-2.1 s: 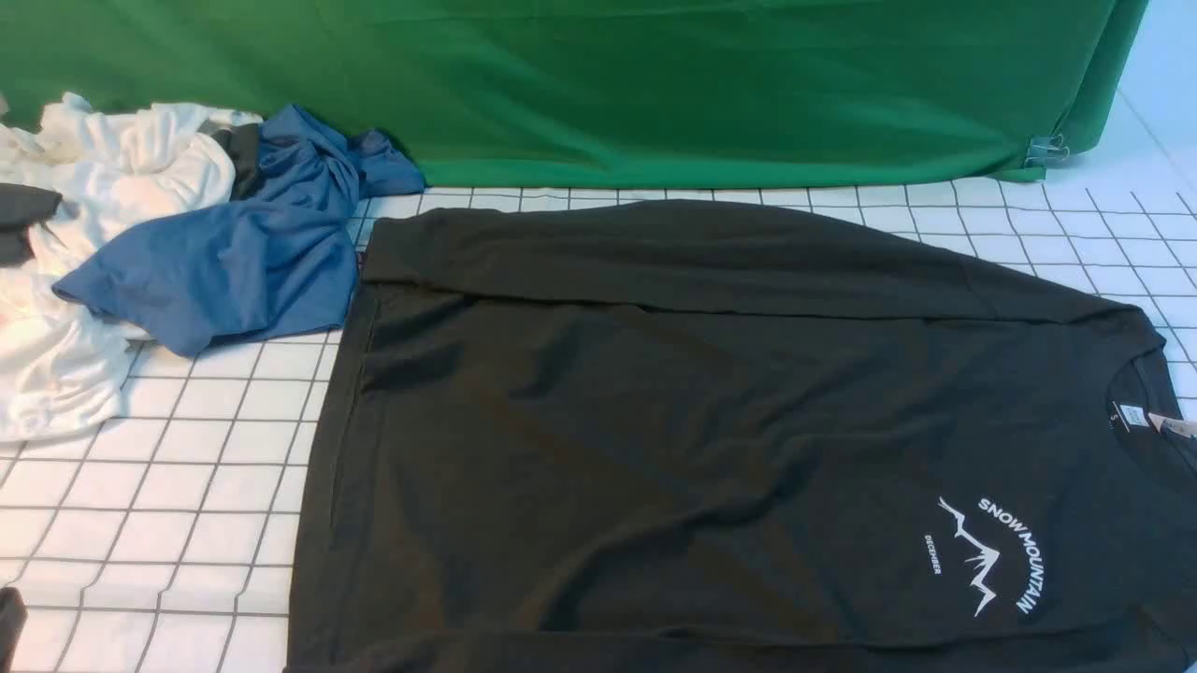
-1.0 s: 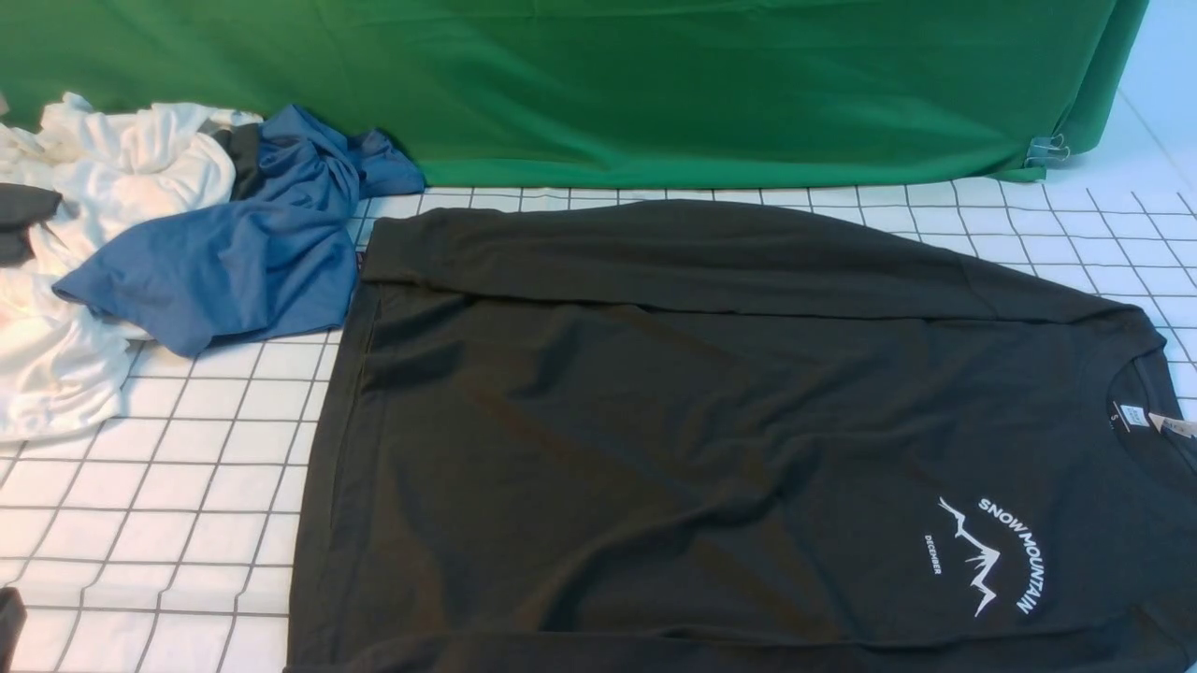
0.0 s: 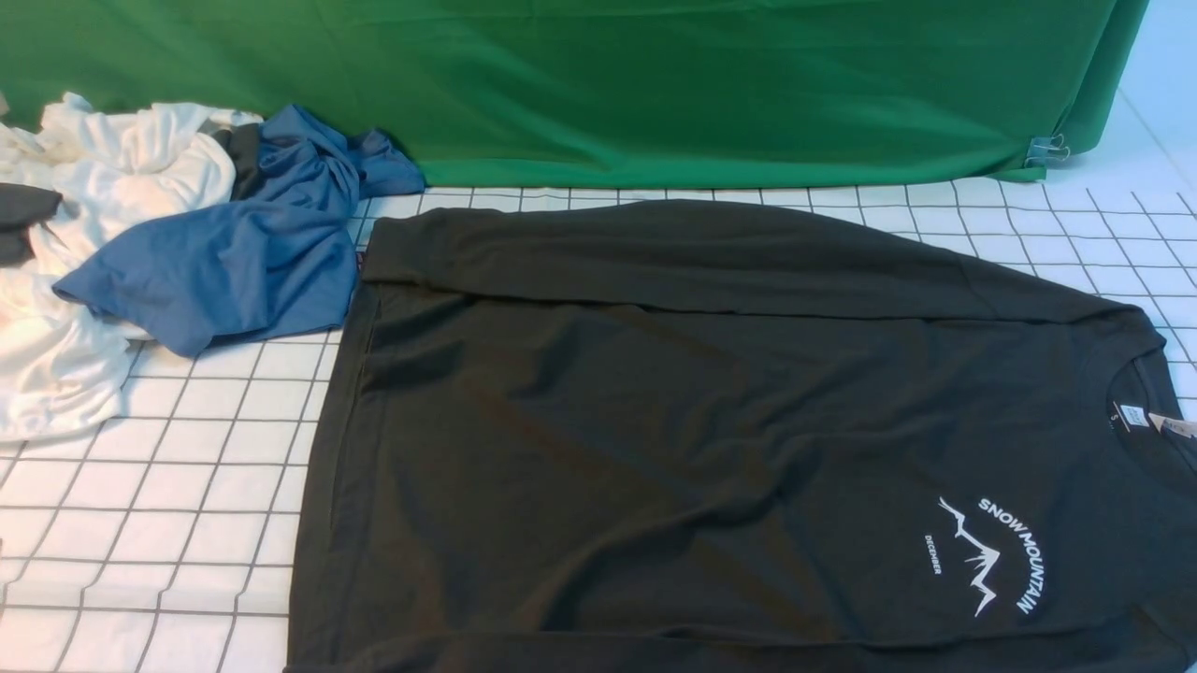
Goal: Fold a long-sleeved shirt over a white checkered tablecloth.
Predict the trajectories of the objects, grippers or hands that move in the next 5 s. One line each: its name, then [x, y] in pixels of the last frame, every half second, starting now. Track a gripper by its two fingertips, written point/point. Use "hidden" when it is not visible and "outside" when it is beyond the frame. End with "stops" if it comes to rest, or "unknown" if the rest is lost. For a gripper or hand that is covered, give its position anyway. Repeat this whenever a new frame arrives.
robot's left gripper: outside outside outside [215, 556]/[218, 558] [348, 625]/outside [347, 671]/outside outside [399, 512]/[401, 515] [444, 344]/[445, 347] [468, 240]/[470, 243] [463, 240]/[465, 243]
robot's right gripper: outside outside outside outside outside outside outside outside outside outside [1166, 492]/[1168, 491]

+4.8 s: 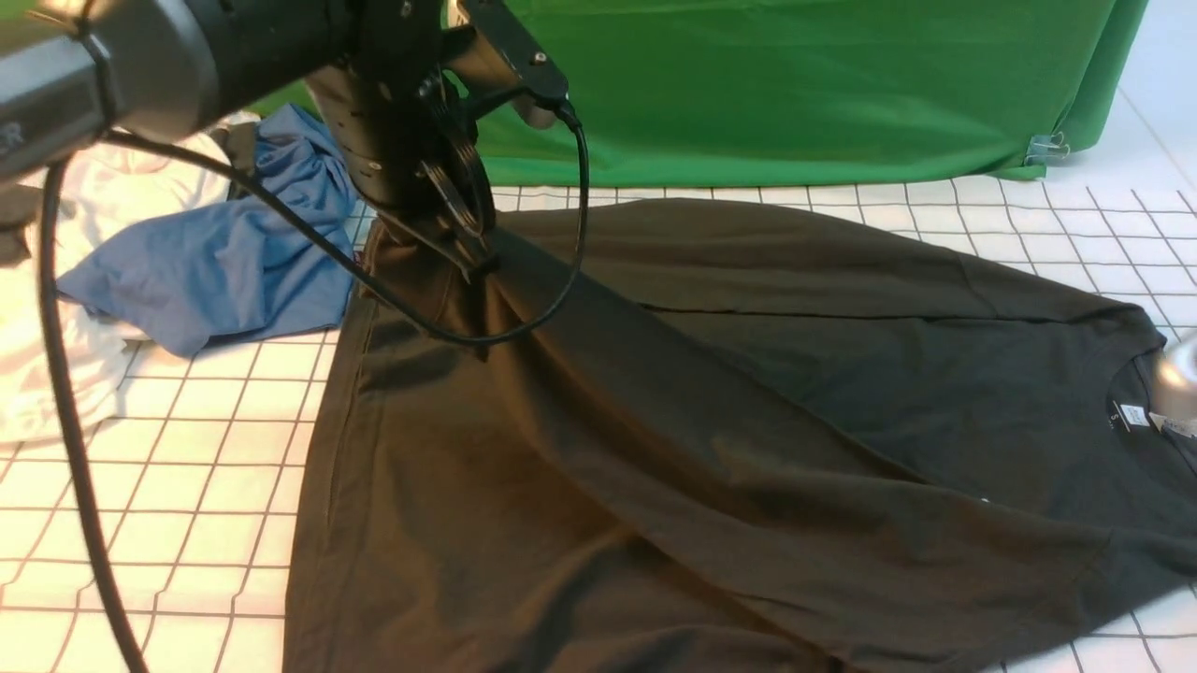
robot's left gripper: [449, 240]/[451, 243] [457, 261]/[459, 263] [422, 236]/[451, 265] [328, 226]/[403, 263] [340, 242]/[416, 252] [382, 264]/[437, 268] [394, 258]/[418, 268] [398, 251]/[431, 290] [426, 278]/[429, 282] [420, 247]/[422, 249] [422, 255]/[424, 256]
robot's right gripper: outside [1165, 487]/[1167, 486] [1161, 478]/[1163, 477] [1169, 381]/[1171, 380] [1163, 365]/[1165, 364] [1148, 352]/[1150, 350] [1116, 365]/[1118, 364] [1116, 361]/[1118, 360] [1116, 353]/[1118, 352] [1116, 353]/[1118, 352] [1169, 343]/[1171, 342]

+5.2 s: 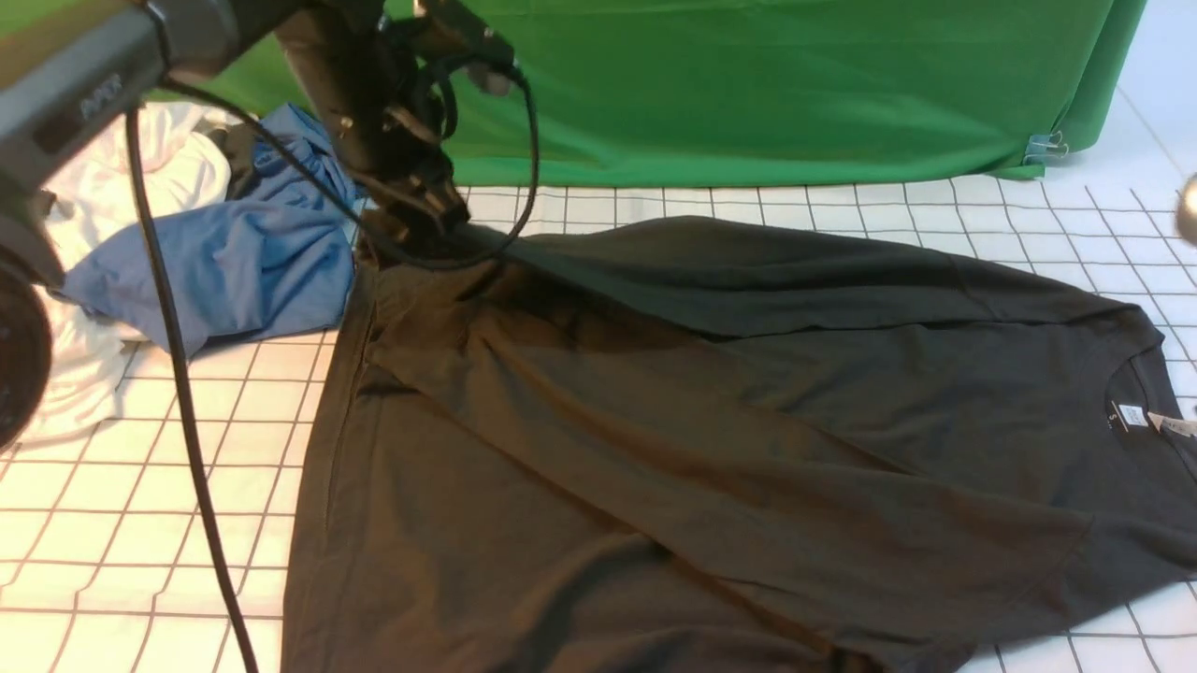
robot's left gripper: [440, 229]/[442, 230] [453, 146]/[455, 148] [392, 396]/[394, 398] [375, 406]/[393, 428] [425, 469]/[481, 534] outside outside outside outside outside outside
robot's right gripper: outside outside outside outside [1187, 335]/[1189, 333] [1169, 424]/[1171, 422] outside [1132, 592]/[1133, 590] outside outside/[955, 619] [895, 658]/[932, 607]

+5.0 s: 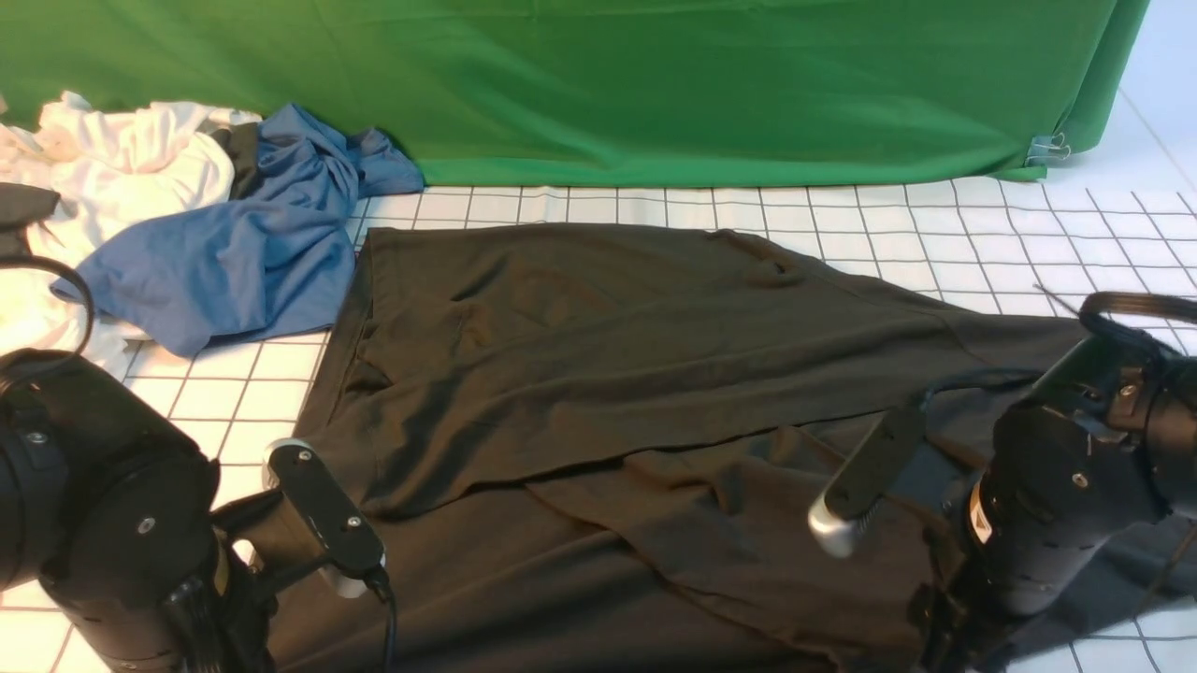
black long-sleeved shirt: [703, 471] [703, 471] [701, 442] [698, 388] [711, 352] [736, 335] [733, 336] [732, 335] [723, 328] [715, 321] [709, 316]
robot's left gripper: outside outside [226, 658]/[226, 658] [257, 341]/[257, 341] [320, 180]/[320, 180] [339, 189]/[339, 189] [374, 230]/[400, 242] [384, 247]/[436, 256] [413, 248]/[416, 249] [393, 165]/[394, 165] [340, 140]/[342, 140]
robot's right gripper: [892, 653]/[930, 602] outside/[944, 633] [970, 599]/[972, 595] [974, 340]/[978, 338] [934, 232]/[937, 230] [903, 230]/[906, 227] [897, 225]/[910, 215] [902, 228]/[916, 218] [903, 232]/[918, 222] stops

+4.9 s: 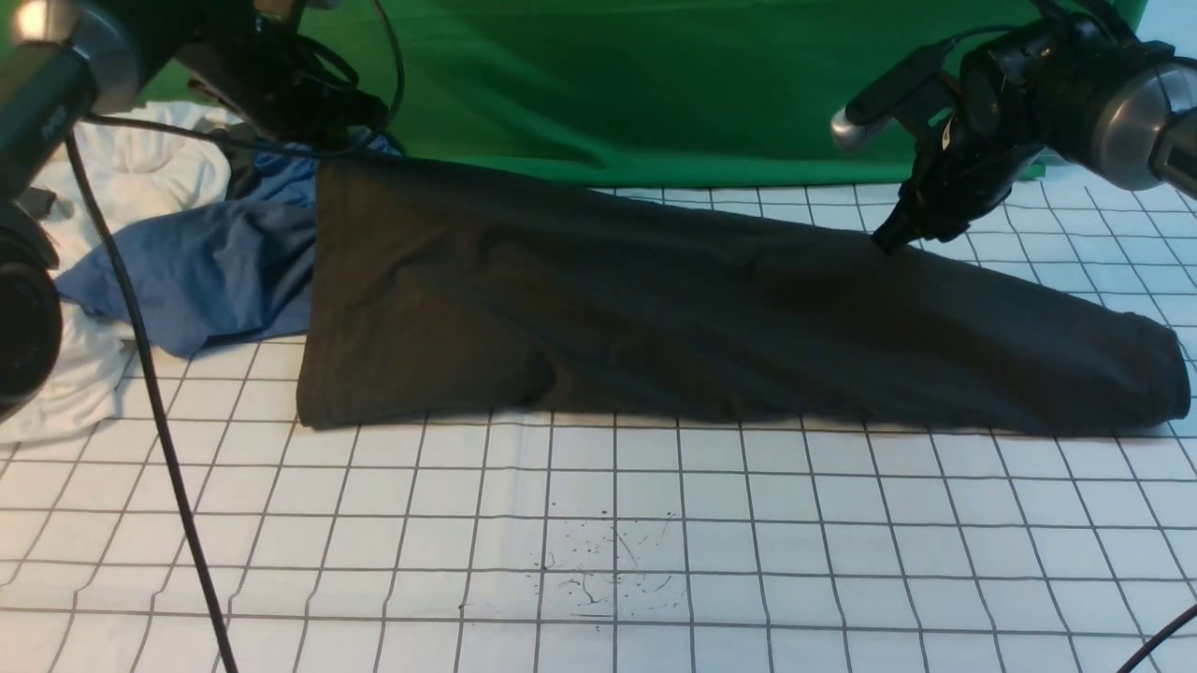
black long-sleeved shirt: [707, 314] [720, 329] [720, 329] [720, 329] [720, 329] [739, 330] [844, 334] [810, 331] [765, 334] [730, 341] [716, 344]
robot's left gripper: [341, 140]/[342, 141] [330, 143]/[359, 150] [329, 77]/[403, 97] [415, 117]/[461, 130] [415, 118]/[459, 130] [413, 126]/[458, 139] [404, 133]/[449, 147] [346, 125]/[391, 146] [269, 32]/[323, 53] [276, 32]/[329, 51] [358, 56]/[401, 66]
robot's right gripper: [902, 235]/[922, 221] [1008, 250]/[1063, 236] [1132, 310]/outside [1095, 355]/[1174, 362] [1085, 374]/[1161, 384] [1101, 373]/[1112, 375] outside [1021, 68]/[1034, 64] [641, 193]/[650, 190] [519, 224]/[539, 222] [634, 135]/[669, 129]

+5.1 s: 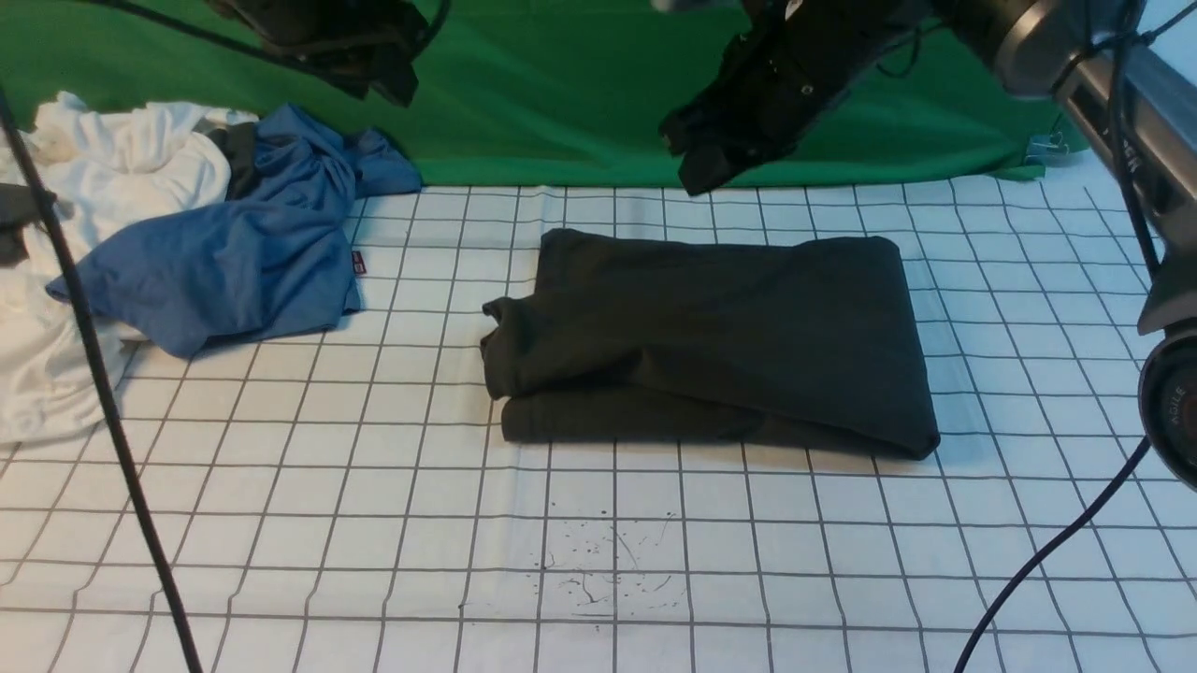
robot's left gripper: [384, 82]/[419, 90] [396, 112]/[405, 115] outside outside outside outside outside outside stops
robot's right gripper: [658, 160]/[670, 158] [570, 403]/[571, 403] outside outside outside outside outside outside outside outside outside

